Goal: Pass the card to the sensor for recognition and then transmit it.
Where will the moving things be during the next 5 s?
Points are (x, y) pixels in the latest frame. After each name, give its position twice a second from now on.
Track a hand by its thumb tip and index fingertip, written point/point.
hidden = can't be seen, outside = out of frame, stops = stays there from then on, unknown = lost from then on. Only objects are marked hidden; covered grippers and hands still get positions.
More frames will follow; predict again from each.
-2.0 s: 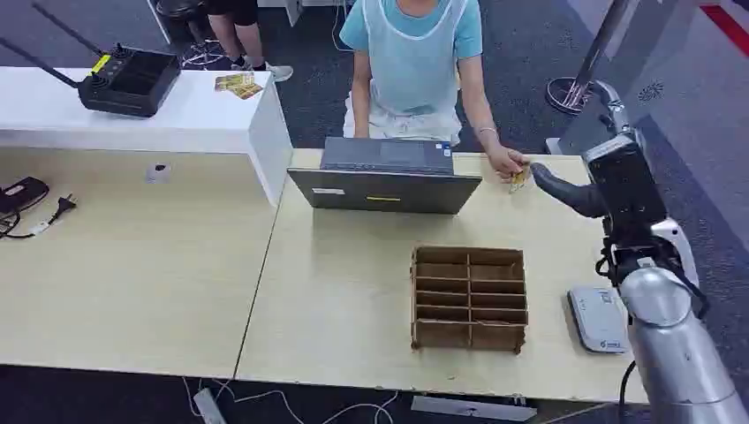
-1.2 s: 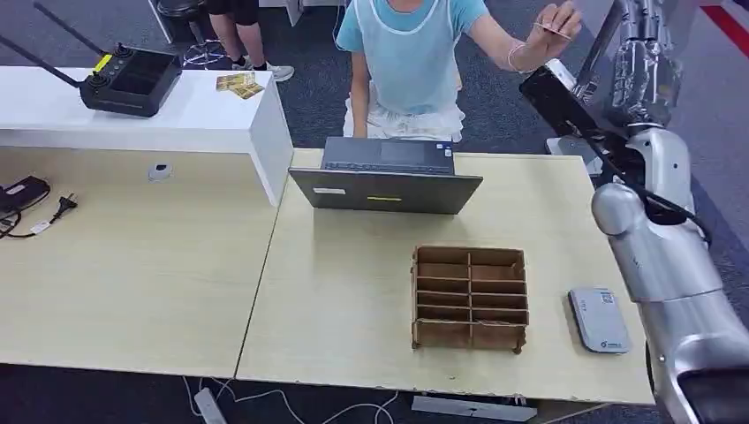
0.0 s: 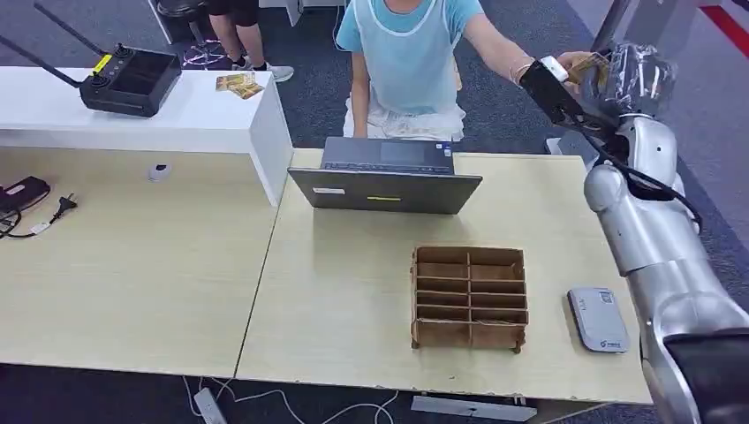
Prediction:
gold card: (589, 68) (593, 67) (563, 81) (566, 83) (633, 89) (689, 130) (719, 167) (709, 198) (710, 231) (705, 243) (686, 255)
robot hand: (589, 73)/(604, 54) (593, 73)/(605, 52) (573, 77)/(589, 63) (582, 77)/(600, 64) (651, 82)/(669, 70) (708, 125)/(726, 115) (738, 162)/(747, 152) (727, 189)/(747, 180) (727, 221)/(745, 213) (720, 234)/(739, 227) (699, 246)/(717, 238)
human hand: (577, 68)/(593, 59) (529, 134)/(537, 135) (487, 175)/(494, 173) (482, 176)/(489, 175) (480, 173)/(487, 175) stops

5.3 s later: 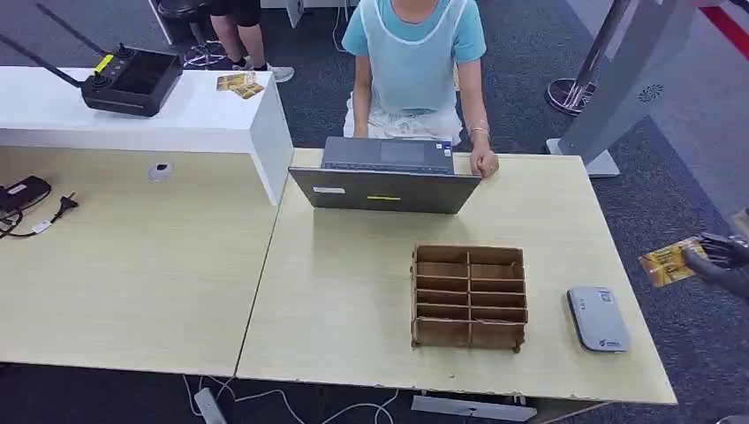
gold card: (674, 261) (646, 279) (632, 294) (630, 300) (624, 308) (619, 316) (621, 311) (624, 302) (630, 246) (637, 173) (636, 102)
robot hand: (686, 253)/(703, 244) (656, 272)/(673, 263) (643, 288)/(658, 279) (639, 295)/(654, 287) (634, 303)/(648, 294) (628, 310)/(643, 301) (629, 305)/(644, 297) (632, 296)/(648, 288) (639, 239)/(656, 228) (646, 164)/(665, 150) (646, 94)/(664, 76)

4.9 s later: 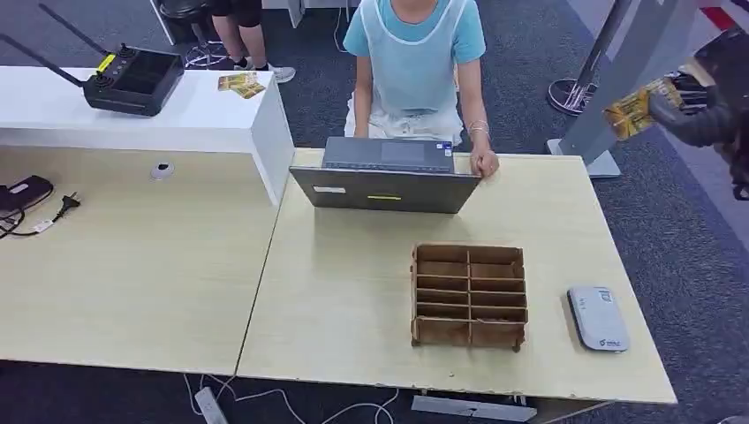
gold card: (642, 109) (595, 57) (568, 43) (561, 61) (558, 70) (535, 59) (500, 103) (494, 138) (496, 162) stops
robot hand: (653, 100)/(673, 82) (602, 56)/(608, 34) (573, 46)/(573, 23) (564, 66)/(565, 42) (561, 74)/(562, 51) (540, 65)/(540, 41) (520, 78)/(539, 23) (515, 86)/(546, 15) (512, 89)/(552, 13) (509, 91)/(552, 23) (540, 127)/(576, 60)
human hand: (476, 173)/(483, 175) (476, 173)/(483, 175) (479, 173)/(486, 173) (496, 153)/(502, 156) (545, 75)/(546, 95) (528, 70)/(532, 86) (484, 108)/(498, 118) (481, 141)/(489, 150) (488, 164)/(486, 175) stops

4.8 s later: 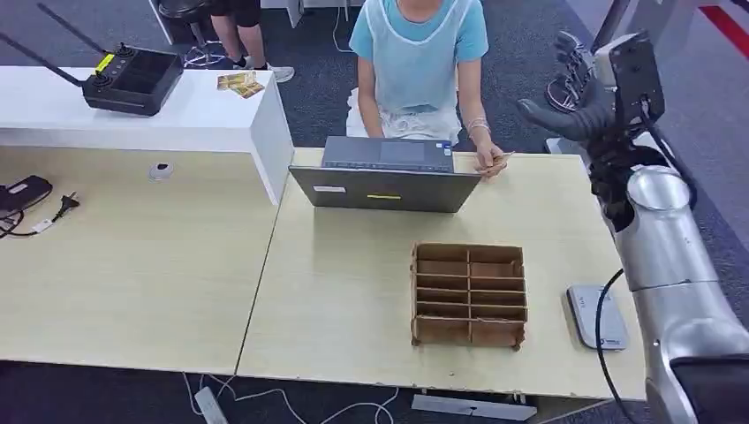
gold card: (495, 162) (496, 164) (497, 150) (496, 151) (494, 152) (492, 153) (489, 153) (487, 153) (485, 153) (483, 152) (489, 149)
robot hand: (520, 104)/(559, 41) (570, 162)/(602, 89) (579, 238)/(613, 156) (583, 270)/(630, 191) (586, 303)/(646, 226) (577, 325)/(628, 249) (559, 341)/(586, 263) (544, 343)/(556, 266) (529, 337)/(536, 264) (514, 330)/(516, 261) (508, 321)/(511, 281)

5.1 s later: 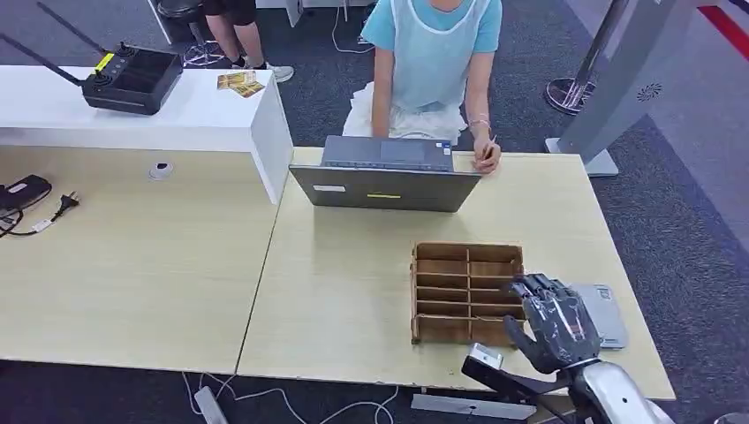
gold card: (496, 323) (496, 323) (496, 323) (496, 323) (496, 323) (496, 322) (496, 321) (497, 315) (500, 310) (508, 303) (511, 302)
robot hand: (507, 319)/(511, 286) (503, 321)/(506, 279) (500, 327)/(500, 281) (497, 334)/(495, 283) (497, 333)/(495, 286) (499, 329)/(498, 291) (501, 324)/(502, 296) (503, 319)/(503, 307) (507, 315)/(506, 305) (517, 306)/(514, 295) (526, 303)/(519, 292)

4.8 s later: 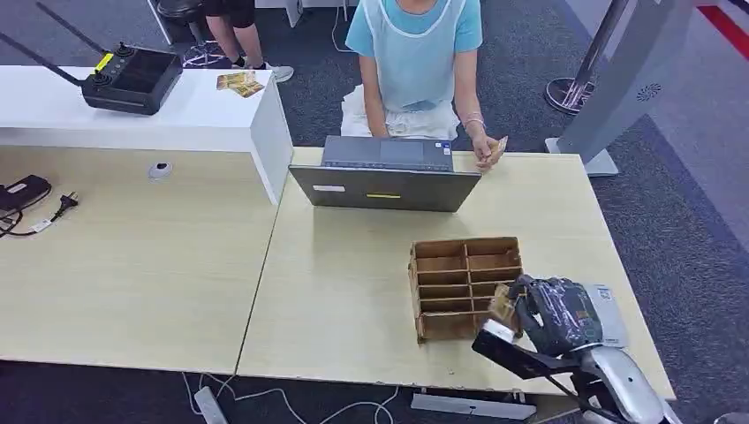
gold card: (495, 151) (493, 153) (492, 154) (491, 155) (491, 155) (502, 140) (519, 116) (536, 93) (535, 93) (529, 99) (517, 94)
gold card: (508, 305) (515, 298) (519, 282) (528, 248) (558, 165) (571, 116) (573, 88) (575, 59) (569, 61) (561, 71) (540, 61)
robot hand: (520, 305)/(514, 294) (535, 300)/(528, 288) (547, 285)/(539, 271) (561, 253)/(552, 238) (593, 169)/(587, 153) (602, 118)/(598, 102) (596, 89)/(595, 73) (589, 61)/(592, 43) (580, 68)/(586, 45) (571, 85)/(579, 54) (555, 89)/(584, 26)
human hand: (488, 153)/(495, 156) (487, 156)/(494, 157) (486, 156)/(493, 159) (486, 156)/(493, 159) (486, 156)/(493, 159) (500, 137)/(509, 141) (525, 106)/(537, 112) (550, 75)/(564, 82) (555, 71)/(570, 78) (555, 73)/(571, 81) (542, 74)/(555, 77)

